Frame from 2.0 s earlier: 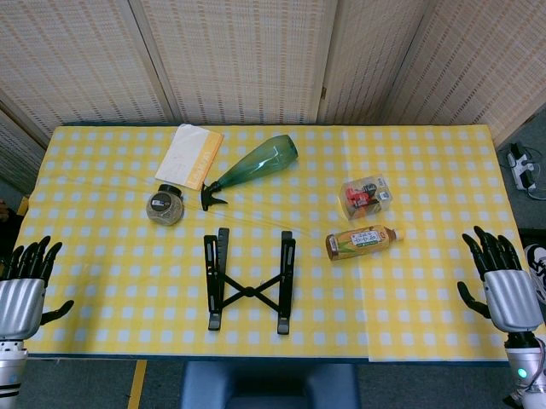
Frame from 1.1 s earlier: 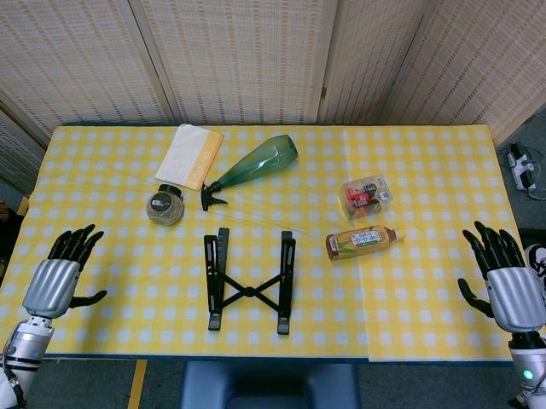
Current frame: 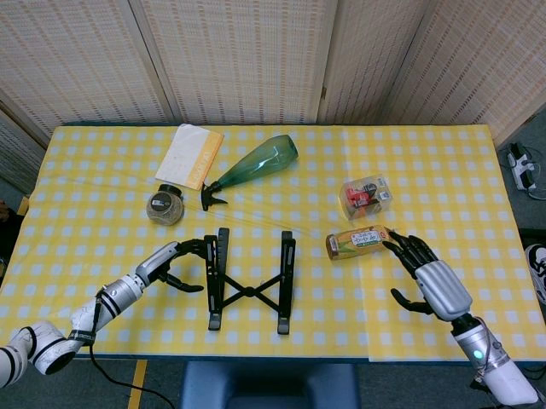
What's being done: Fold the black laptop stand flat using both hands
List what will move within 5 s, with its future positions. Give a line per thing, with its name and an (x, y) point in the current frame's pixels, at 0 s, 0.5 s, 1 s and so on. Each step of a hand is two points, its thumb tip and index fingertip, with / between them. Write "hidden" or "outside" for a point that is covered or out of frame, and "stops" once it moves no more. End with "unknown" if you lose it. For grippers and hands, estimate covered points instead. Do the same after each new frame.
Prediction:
black folding laptop stand: (250, 282) (249, 286) (246, 288) (246, 290) (246, 291) (247, 292) (250, 295) stops
left robot hand: (203, 288)/(207, 248) (207, 300)/(215, 259) (197, 322)/(214, 274) (194, 336)/(211, 294) (189, 332)/(210, 295) (184, 329)/(207, 287) (185, 331)/(208, 288) (181, 336)/(202, 297) (189, 331)/(203, 306) (199, 325)/(207, 310) (200, 324)/(205, 316)
right robot hand: (392, 290)/(383, 243) (337, 300)/(323, 251) (303, 316)/(282, 264) (279, 338)/(254, 289) (282, 341)/(259, 304) (286, 340)/(262, 309) (289, 350)/(264, 317) (298, 354)/(268, 309) stops

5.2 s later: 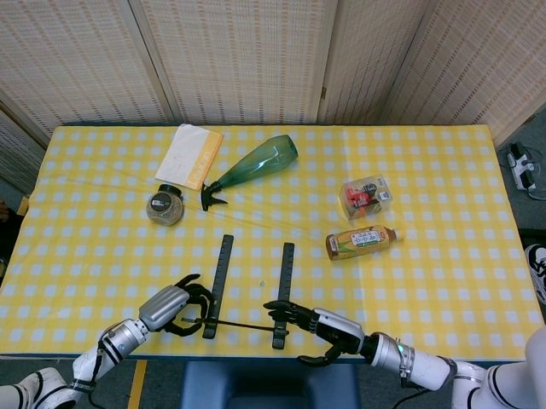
left robot hand: (200, 324)/(204, 318) (198, 325)/(210, 298) (183, 313)/(199, 268) (171, 304)/(184, 256) (168, 297)/(181, 249) (177, 283)/(198, 240) (197, 275)/(225, 234) (212, 273)/(239, 231) (214, 274)/(239, 231) (213, 275)/(236, 232) (216, 279)/(238, 234)
right robot hand: (298, 358)/(269, 313) (297, 353)/(270, 303) (283, 344)/(260, 292) (281, 326)/(257, 272) (306, 291)/(298, 240) (322, 292)/(309, 252) (313, 308)/(299, 290) (304, 313)/(291, 302) (299, 313)/(287, 301) (296, 312)/(284, 299) (282, 308)/(272, 296)

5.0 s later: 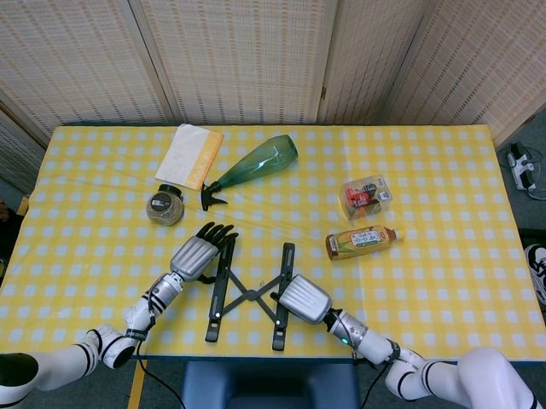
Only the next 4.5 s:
left robot hand: (216, 279)/(238, 234) (227, 287)/(251, 241) (230, 286)/(252, 241) (214, 276)/(232, 228) (207, 274)/(223, 225) (205, 273)/(219, 224) (203, 273)/(216, 223) (188, 269)/(198, 217) (138, 267)/(134, 212) (88, 286)/(71, 230)
right robot hand: (282, 308)/(272, 296) (268, 309)/(260, 297) (263, 310)/(252, 299) (259, 314)/(238, 303) (257, 316)/(229, 302) (255, 314)/(229, 302) (254, 311)/(232, 298) (275, 296)/(252, 275) (372, 274)/(352, 231) (449, 285)/(453, 233)

